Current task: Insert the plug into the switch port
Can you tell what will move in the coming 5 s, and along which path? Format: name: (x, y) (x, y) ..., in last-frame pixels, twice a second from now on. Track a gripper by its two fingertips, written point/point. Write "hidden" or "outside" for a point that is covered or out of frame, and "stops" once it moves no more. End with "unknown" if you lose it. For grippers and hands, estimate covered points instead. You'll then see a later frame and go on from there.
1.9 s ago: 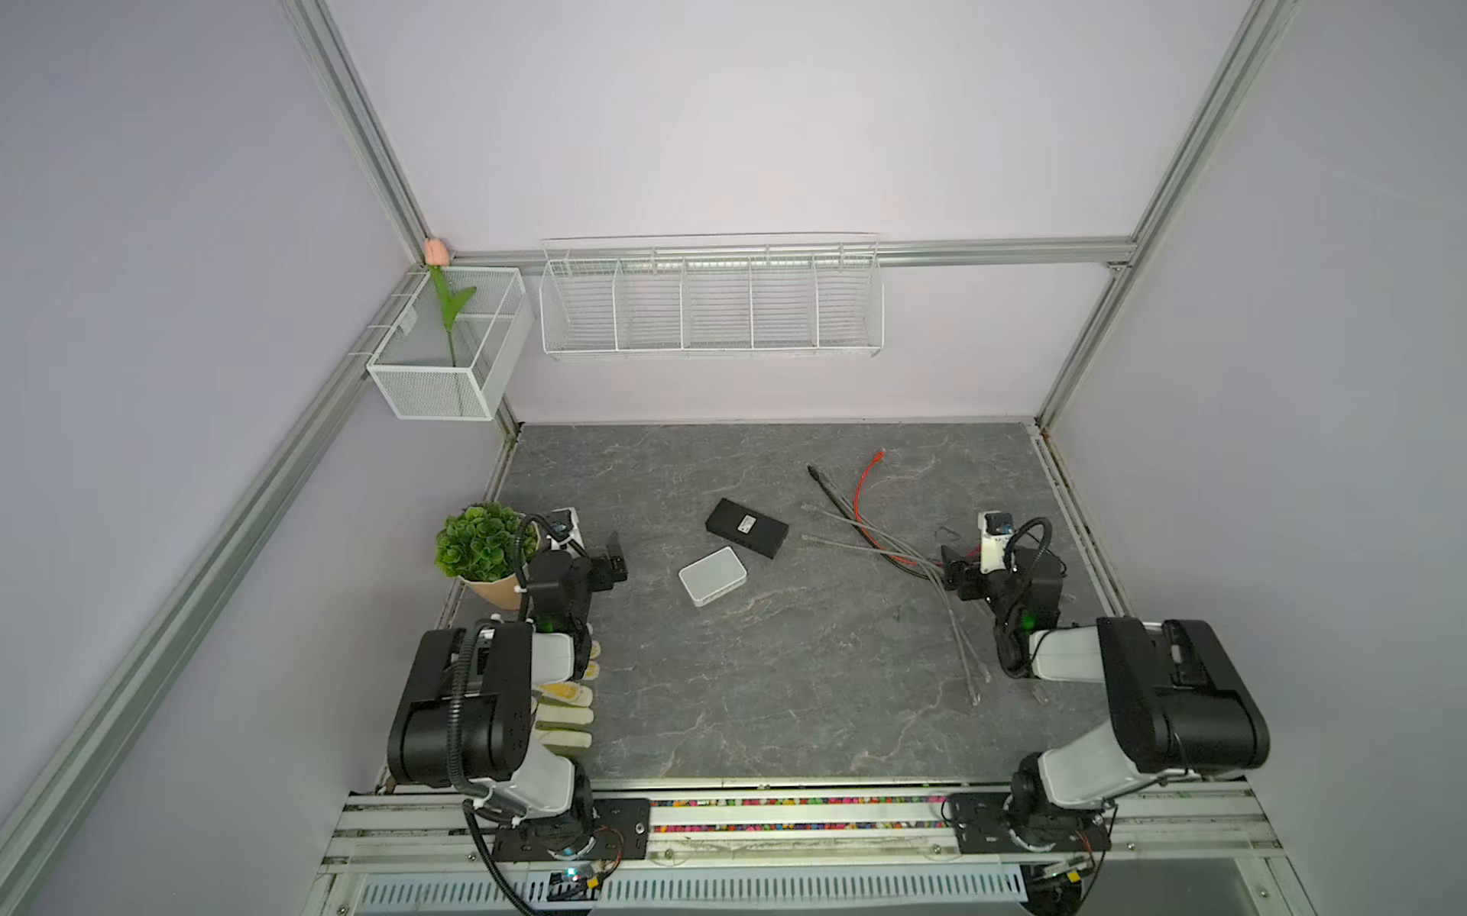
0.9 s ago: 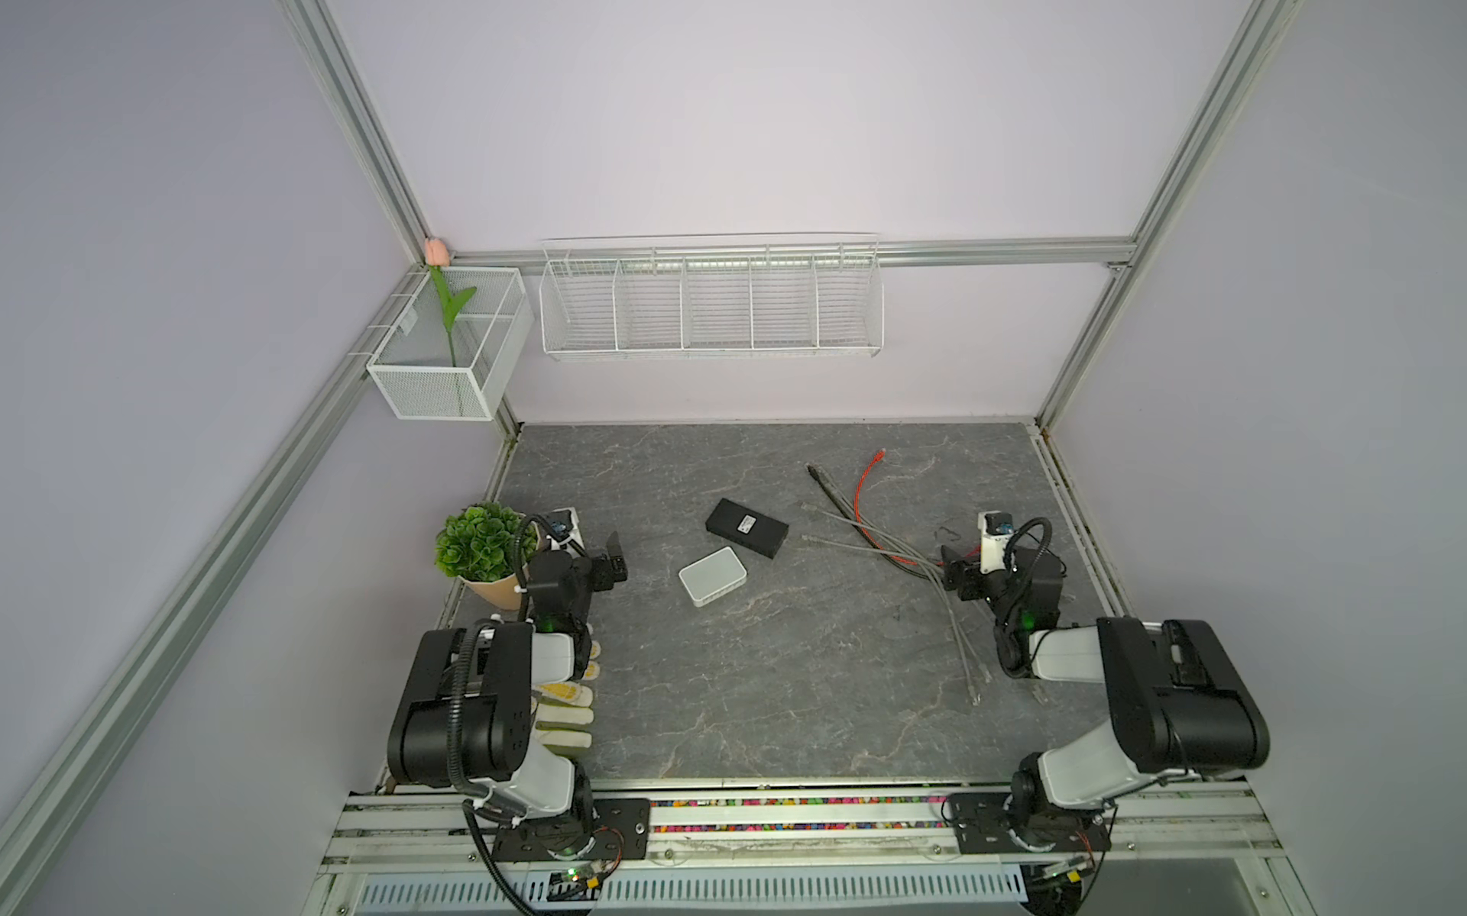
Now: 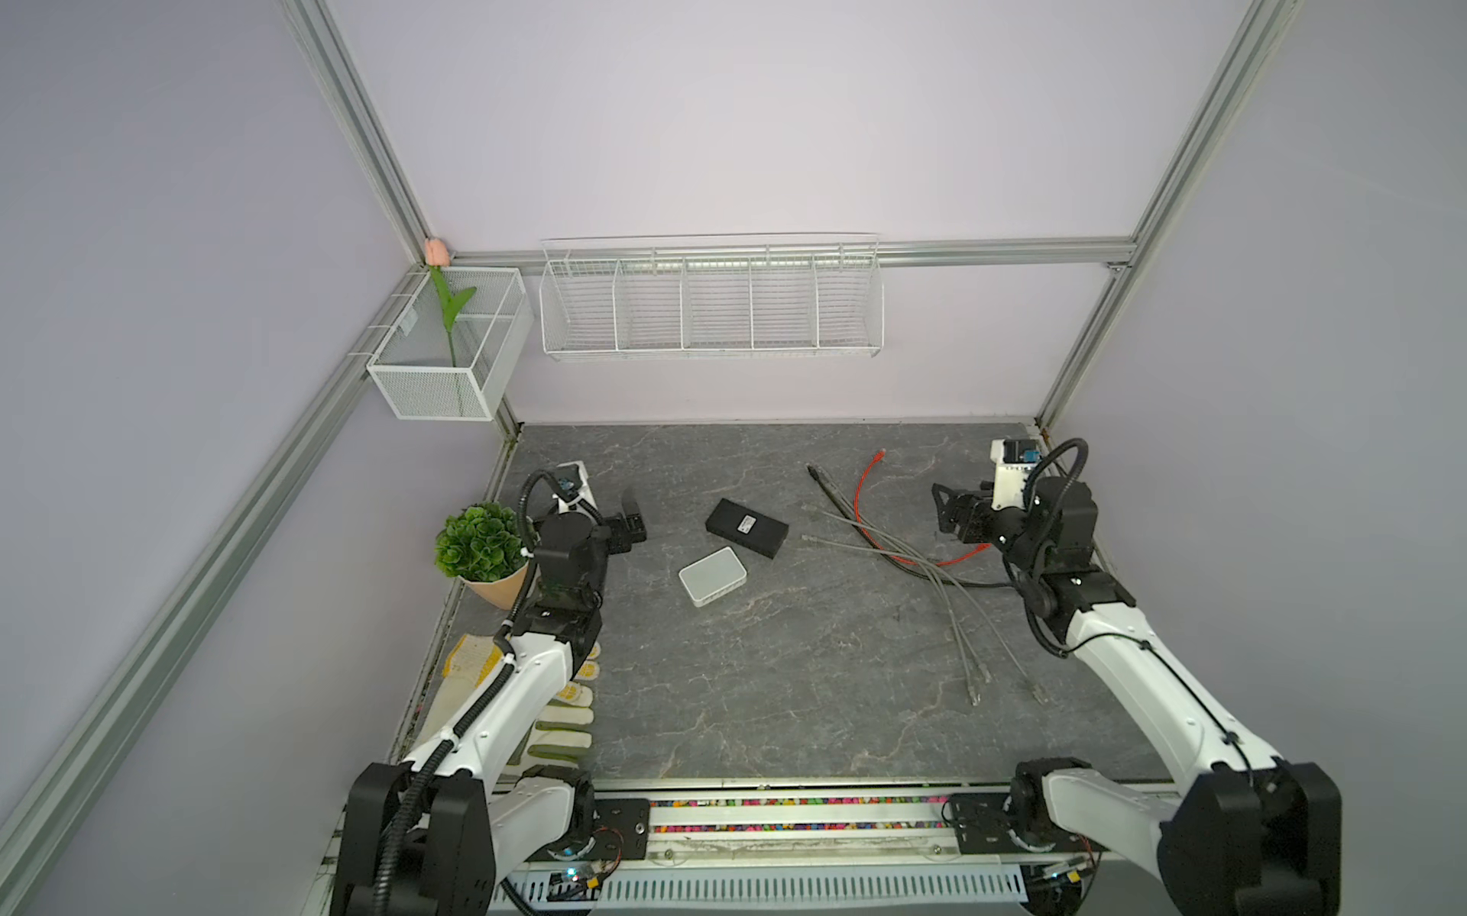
robot's left gripper: (567, 499)/(630, 490) (663, 525)/(705, 520) (685, 550)/(713, 545) (688, 561)/(714, 555) (690, 576)/(712, 571) (688, 593)/(707, 588) (681, 591)/(704, 585) (664, 582)/(690, 575) (654, 565)/(683, 558) stops
robot's right gripper: (933, 488)/(979, 488) (843, 572)/(889, 566) (803, 580)/(827, 573) (761, 595)/(777, 588) (748, 581)/(764, 576) (731, 547)/(747, 542) (718, 563)/(733, 557) (707, 583)/(722, 576) (762, 532)/(788, 520) (827, 559)/(850, 545) (836, 556)/(856, 542)

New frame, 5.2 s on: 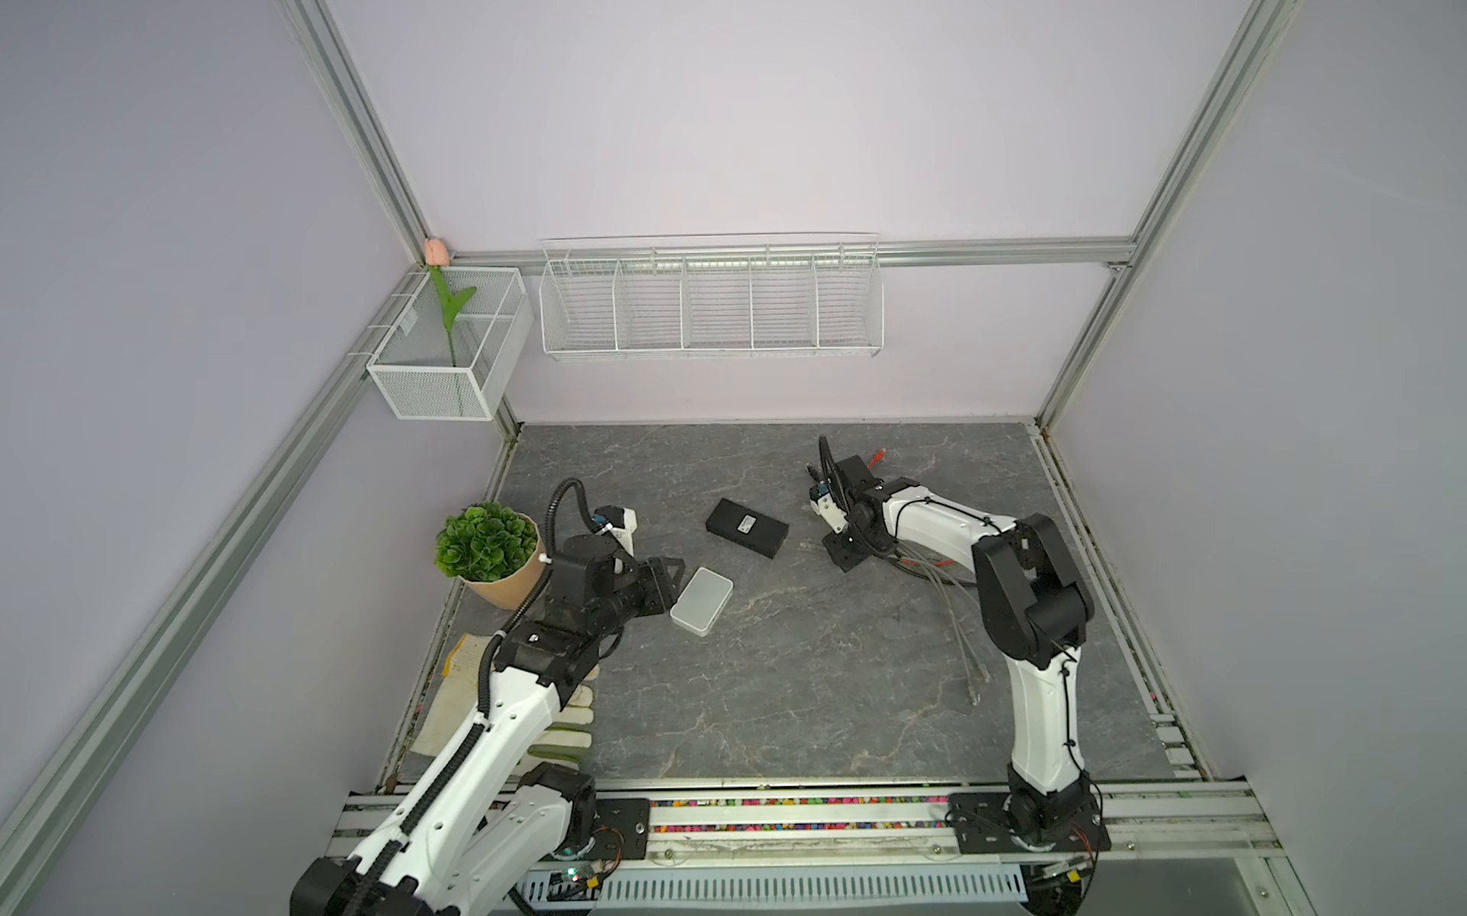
gray ethernet cable: (926, 586) (922, 609) (918, 632) (909, 640) (900, 643) (892, 646) (883, 641) (854, 614) (870, 601) (897, 590) (919, 590)
robot's left gripper: (654, 569)/(681, 564) (652, 567)/(679, 562) (696, 551)/(726, 550) (728, 529)/(757, 529) (751, 511)/(778, 512) (761, 513)/(776, 513) (765, 512)/(770, 512) (755, 490)/(760, 492) (748, 503)/(752, 507) (797, 580)/(801, 583) (813, 590)/(816, 594)
robot's right gripper: (836, 561)/(854, 549) (840, 567)/(843, 564) (834, 536)/(835, 535) (823, 541)/(824, 540) (808, 553)/(809, 551) (798, 558)/(799, 556) (790, 570)/(809, 544) (818, 565)/(845, 538) (927, 502)/(949, 495) (946, 558)/(1011, 547) (887, 583)/(929, 555)

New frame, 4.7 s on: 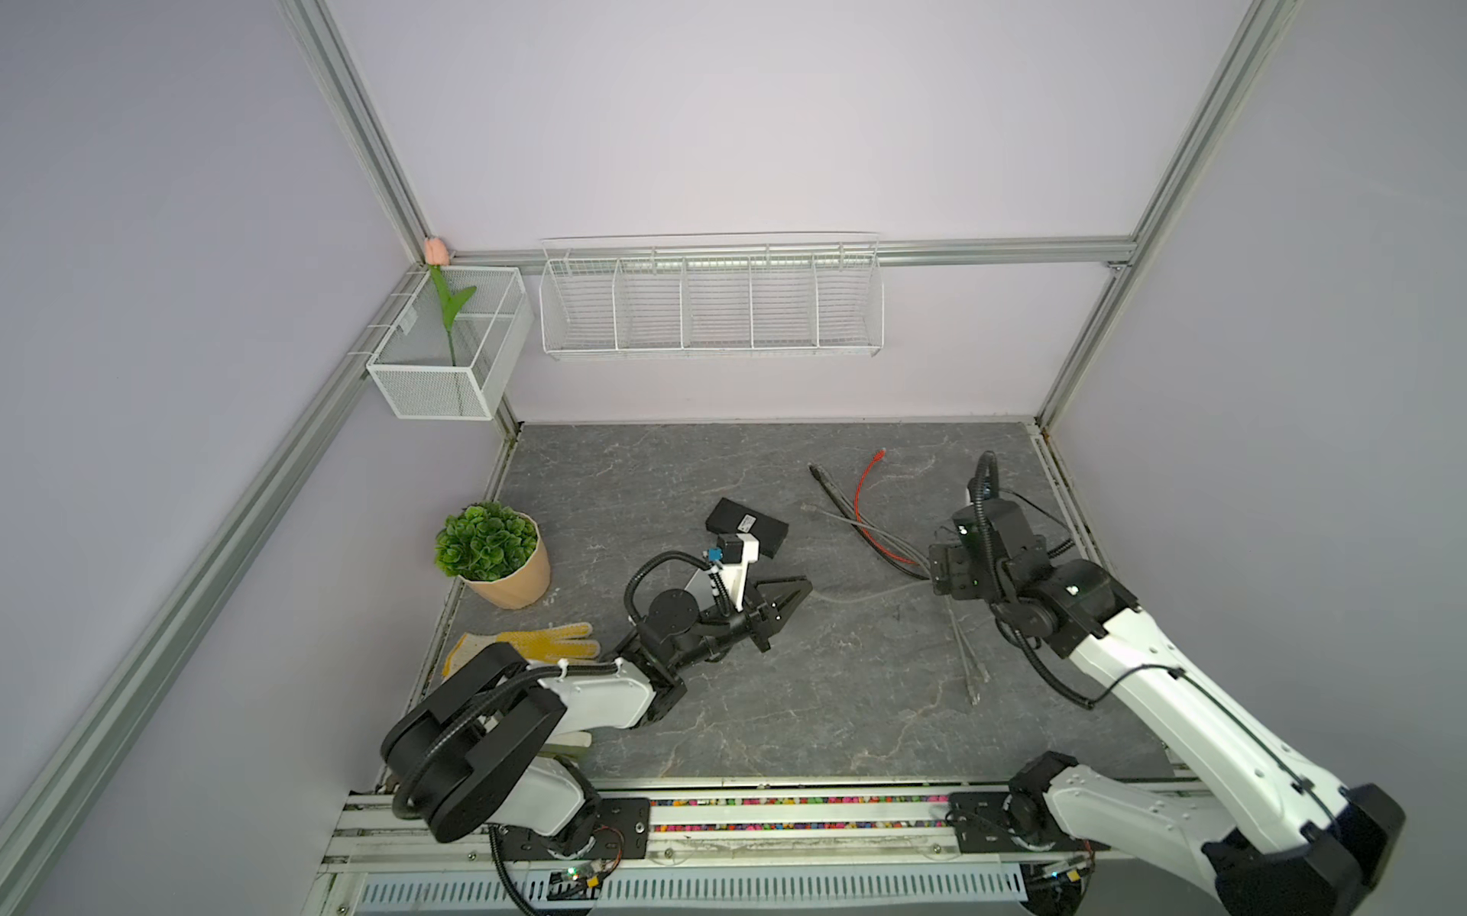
gray ethernet cable: (908, 586) (926, 593) (926, 607) (926, 611) (926, 616) (926, 637) (911, 649) (897, 645) (889, 642) (884, 639) (878, 634)
robot's left gripper: (804, 581)/(808, 585) (817, 596)/(820, 601) (806, 604)/(809, 611) (805, 607)/(808, 614) (805, 609)/(808, 615) (805, 609)/(808, 615) (737, 554)/(776, 580) (665, 574)/(700, 566) (668, 607)/(701, 599) (674, 606)/(705, 599) (681, 592)/(706, 586)
robot's right gripper: (943, 556)/(1011, 549) (855, 596)/(881, 565) (827, 619)/(834, 591) (823, 637)/(826, 616) (820, 641)/(823, 622) (820, 638)/(820, 636) (815, 630)/(816, 628) (811, 622)/(812, 621) (802, 626)/(802, 624) (786, 630)/(787, 628) (770, 625)/(771, 623)

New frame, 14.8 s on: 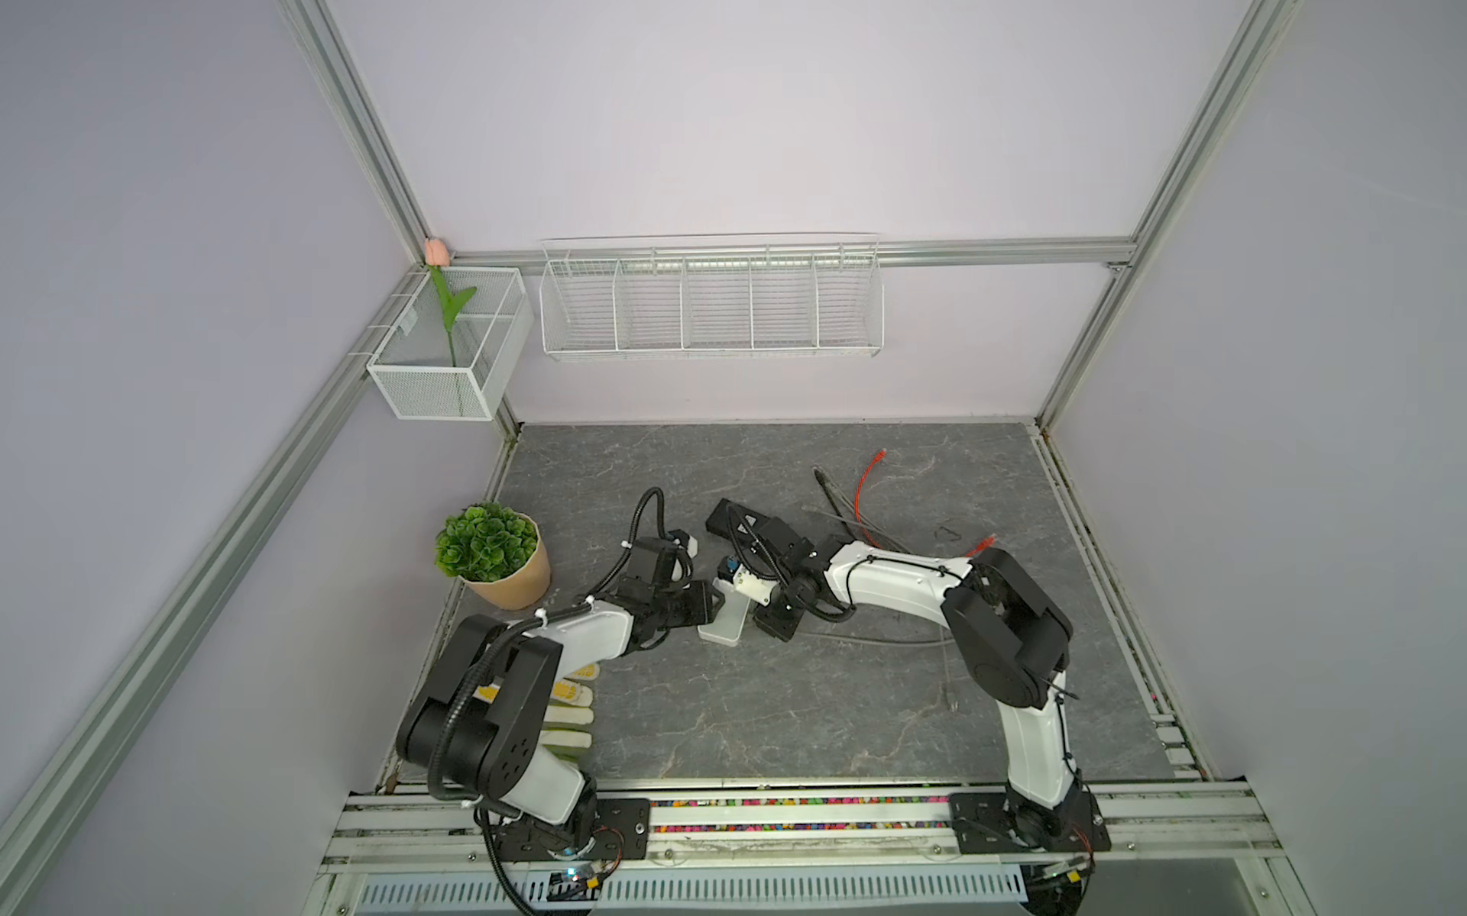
robot's right gripper: (760, 626)/(762, 621) (747, 635)/(753, 621) (821, 534)/(837, 521) (891, 536)/(908, 529) (895, 539)/(908, 534) (891, 547)/(901, 544) stops

